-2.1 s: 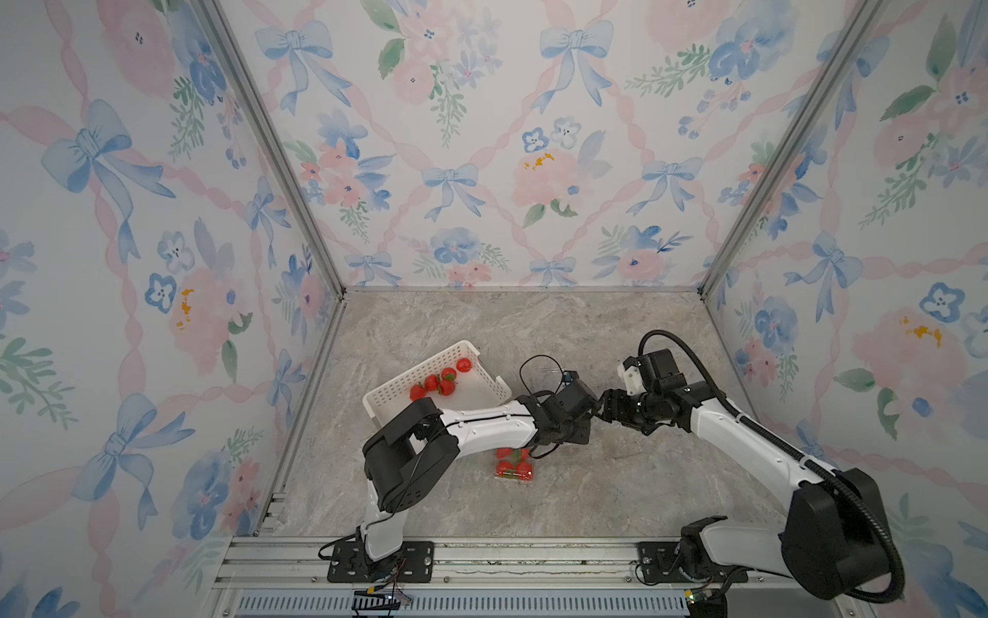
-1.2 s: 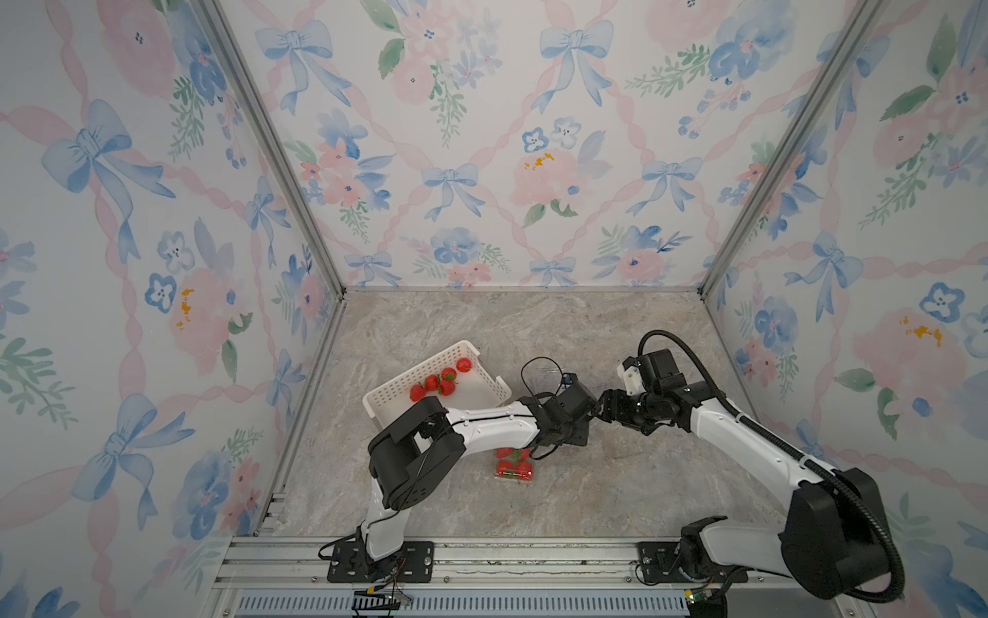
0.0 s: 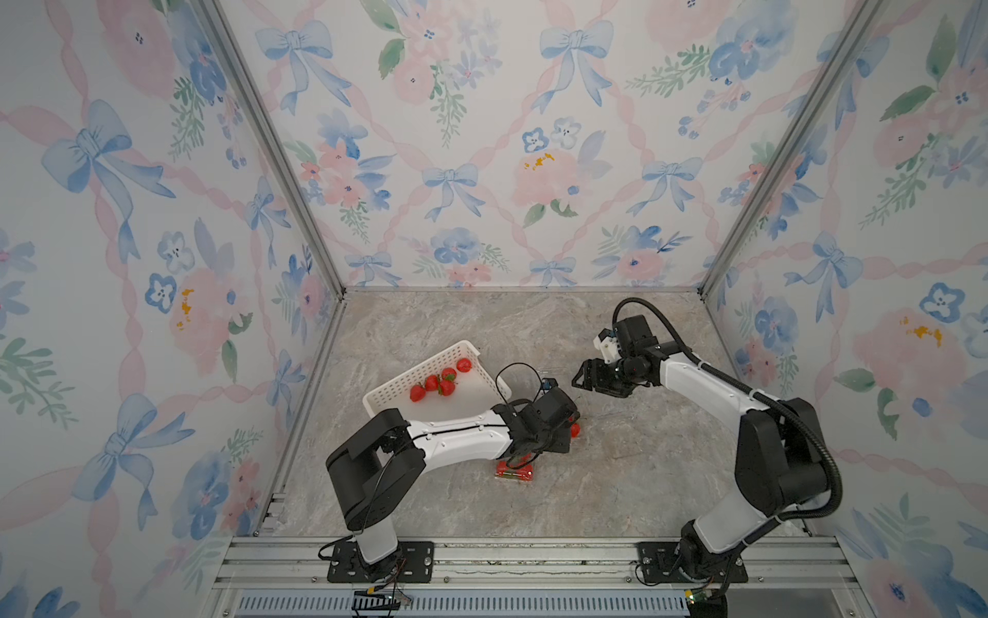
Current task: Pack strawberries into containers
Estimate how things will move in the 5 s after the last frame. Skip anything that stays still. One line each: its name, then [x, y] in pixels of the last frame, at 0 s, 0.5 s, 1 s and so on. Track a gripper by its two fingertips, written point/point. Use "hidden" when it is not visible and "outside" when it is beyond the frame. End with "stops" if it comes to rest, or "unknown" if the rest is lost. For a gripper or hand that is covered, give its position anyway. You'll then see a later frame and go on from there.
robot's left gripper: [553, 435]/[569, 436] [560, 456]/[575, 458] [552, 455]/[566, 455] [546, 449]/[559, 449] [540, 441]/[553, 441] [540, 441]/[553, 440] [540, 440]/[553, 439] [541, 436]/[554, 435] [549, 430]/[562, 430] stops
robot's right gripper: [574, 383]/[596, 388] [560, 371]/[581, 376] [556, 366]/[576, 371] [554, 368]/[573, 373] [564, 369]/[577, 374] [575, 375]/[584, 378] [574, 372]/[580, 376] [580, 376]/[580, 376] [601, 380]/[602, 380] [604, 382]/[604, 382] [595, 378]/[596, 379]

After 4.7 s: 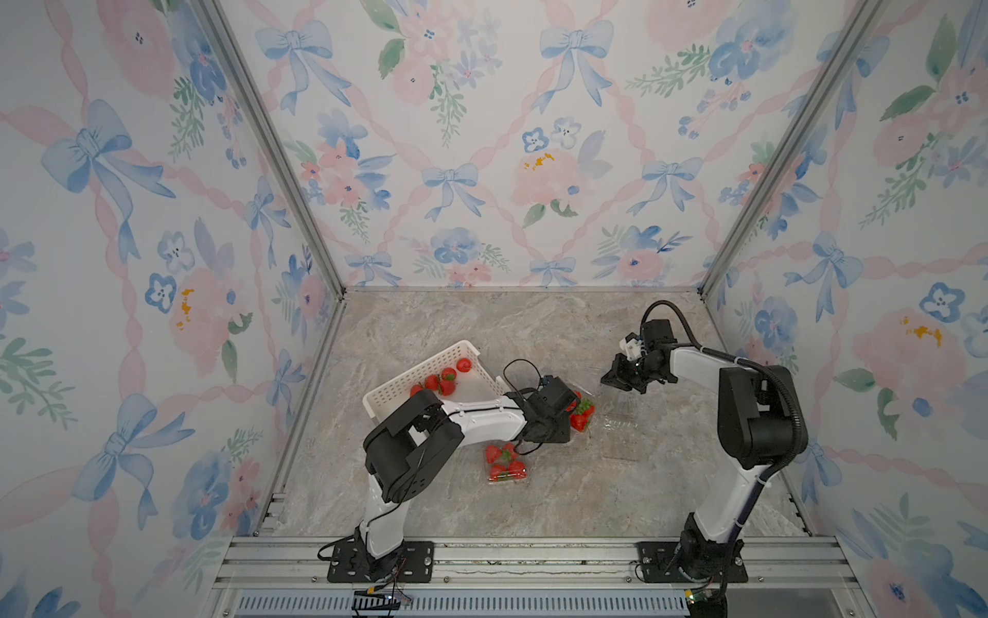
robot's right gripper: [602, 381]/[602, 381] [595, 377]/[596, 378] [596, 380]/[597, 381] [602, 373]/[604, 374] [611, 385]/[613, 387] [614, 387]/[619, 390] [611, 379]/[629, 389] [610, 365]/[626, 376] [604, 361]/[618, 372] [598, 360]/[609, 372] [598, 359]/[605, 371]

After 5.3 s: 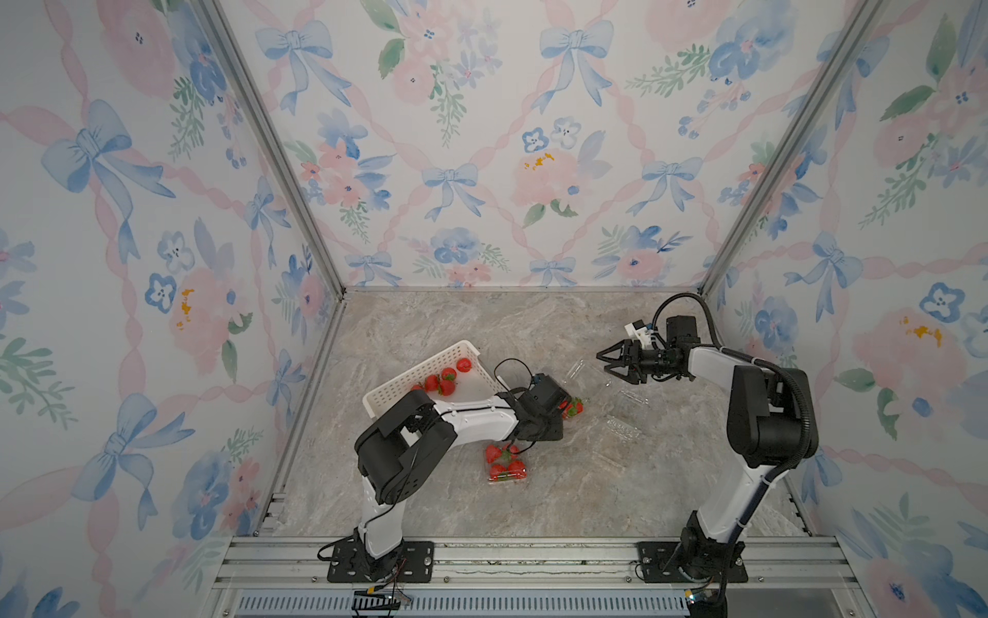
robot's left gripper: [544, 430]/[559, 429] [544, 429]/[559, 428] [544, 428]/[558, 427] [532, 431]/[547, 430] [524, 428]/[542, 426] [528, 424]/[548, 420] [530, 417]/[548, 413] [530, 412]/[546, 407] [534, 410]/[548, 405] stops
robot's right gripper: [598, 356]/[605, 368] [594, 358]/[599, 370] [583, 358]/[588, 370] [565, 374]/[571, 384] [556, 393]/[565, 402] stops

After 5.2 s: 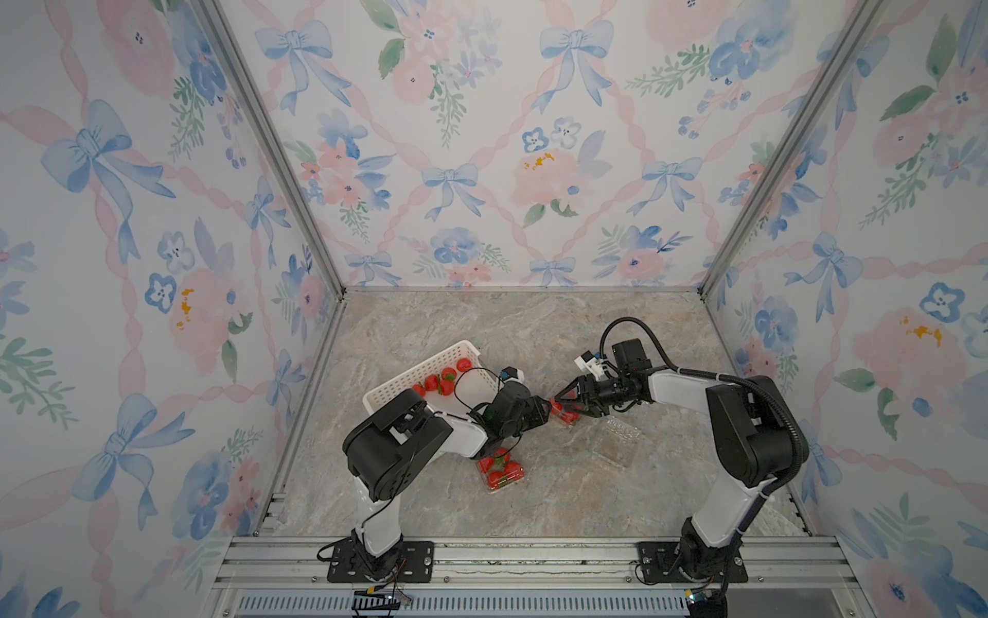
robot's left gripper: [541, 409]/[551, 406] [544, 407]/[550, 404] [546, 408]/[555, 404] [542, 409]/[556, 404] [541, 407]/[555, 402] [536, 407]/[551, 403] [519, 400]/[537, 396] [429, 398]/[447, 387] [430, 395]/[449, 385] stops
robot's right gripper: [556, 400]/[565, 408] [557, 400]/[566, 408] [562, 397]/[572, 407] [563, 397]/[573, 406] [563, 386]/[573, 395] [565, 374]/[577, 380] [570, 397]/[588, 399] [528, 383]/[548, 381] [514, 375]/[534, 375] [512, 368]/[532, 369] [514, 365]/[535, 366]

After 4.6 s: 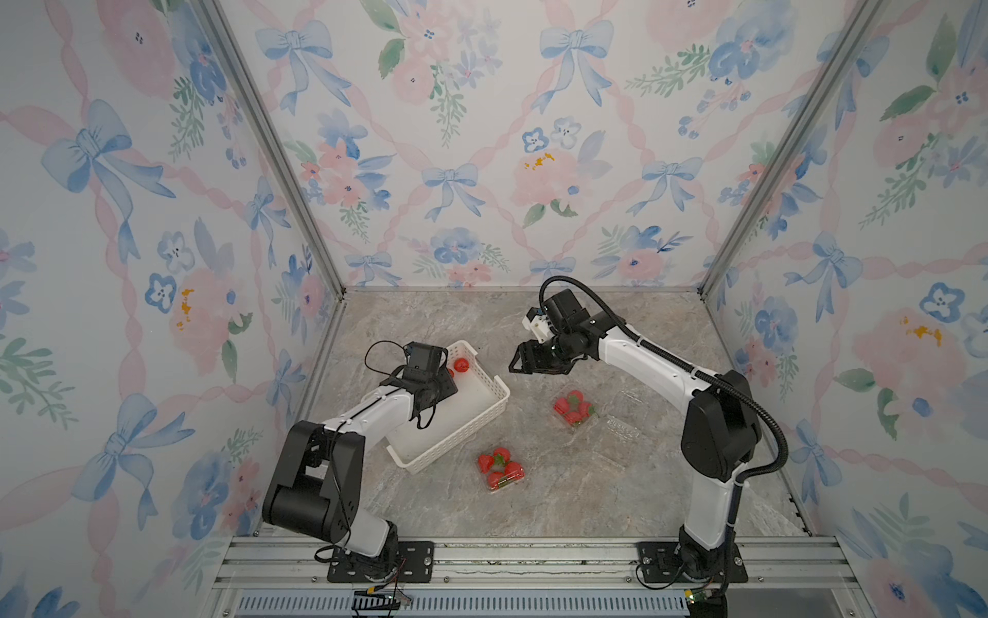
robot's left gripper: [431, 392]/[450, 382] [432, 390]/[451, 380] [433, 392]/[451, 382] [435, 389]/[453, 379] [436, 391]/[454, 382] [440, 392]/[458, 383] [444, 389]/[457, 382] [447, 388]/[459, 383] [458, 385]/[471, 379] [505, 392]/[519, 390] [592, 433]/[608, 437]
robot's right gripper: [511, 368]/[532, 368] [515, 364]/[535, 365] [516, 363]/[536, 365] [519, 362]/[539, 364] [519, 361]/[539, 363] [521, 360]/[541, 363] [524, 363]/[543, 366] [529, 364]/[547, 367] [548, 364]/[567, 368] [610, 374]/[632, 383] [643, 395]/[664, 409]

